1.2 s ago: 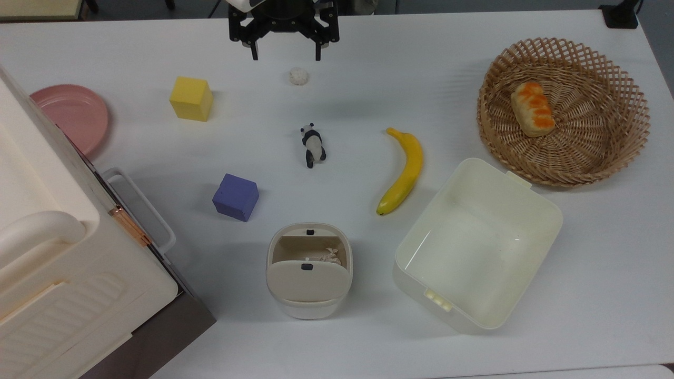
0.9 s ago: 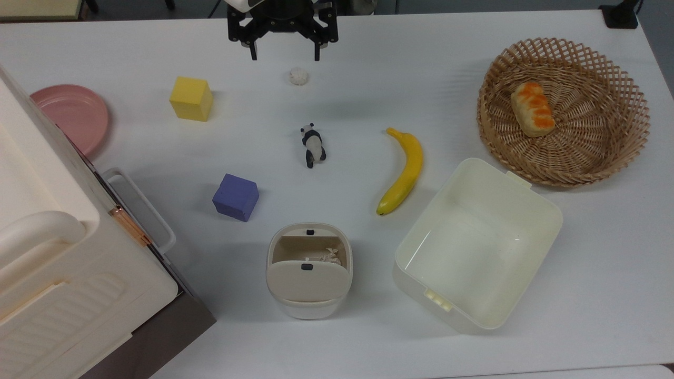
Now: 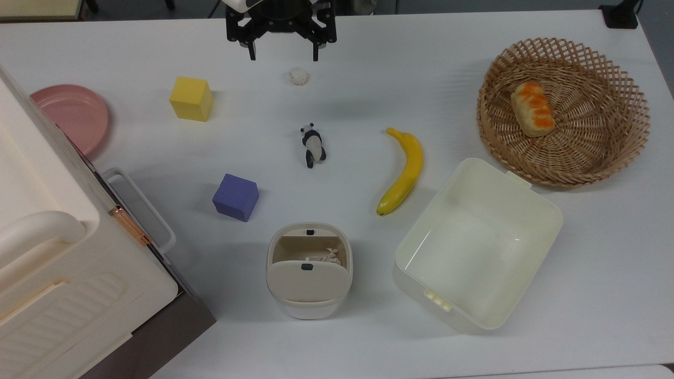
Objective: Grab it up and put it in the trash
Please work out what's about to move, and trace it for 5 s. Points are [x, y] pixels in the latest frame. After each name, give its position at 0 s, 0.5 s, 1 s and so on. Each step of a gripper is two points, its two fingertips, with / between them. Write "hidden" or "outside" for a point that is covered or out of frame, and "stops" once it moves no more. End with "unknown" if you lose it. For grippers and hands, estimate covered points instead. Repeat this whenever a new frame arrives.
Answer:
black two-finger robot gripper: [253, 59]/[315, 60] [253, 59]/[315, 60] [250, 62]/[313, 62] [248, 63]/[310, 63] [249, 69]/[310, 68] [258, 76]/[312, 71] [263, 68]/[312, 62] [267, 58]/[312, 52] [276, 69]/[314, 60] [282, 77]/[319, 68] [296, 73]/[306, 70]

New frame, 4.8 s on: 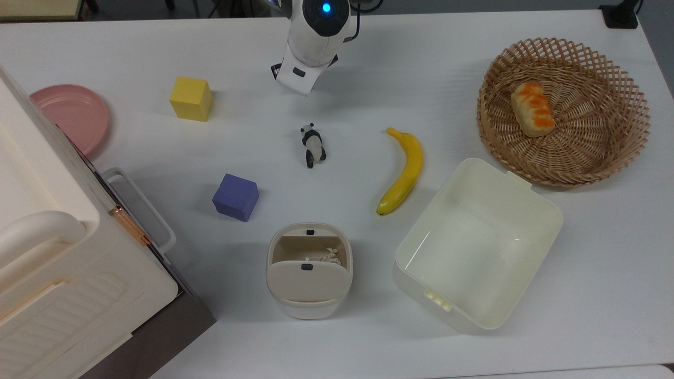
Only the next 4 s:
small white crumpled paper ball: hidden hidden [302, 79] [305, 136] [298, 203] [294, 241] hidden hidden hidden
black two-finger robot gripper: [295, 75]/[306, 72] [297, 72]/[306, 69] [295, 82]/[307, 78] [297, 139]/[312, 136] [289, 209]/[306, 209] [279, 245]/[310, 250] [266, 231]/[329, 242] [246, 157]/[309, 172] [238, 95]/[301, 104]

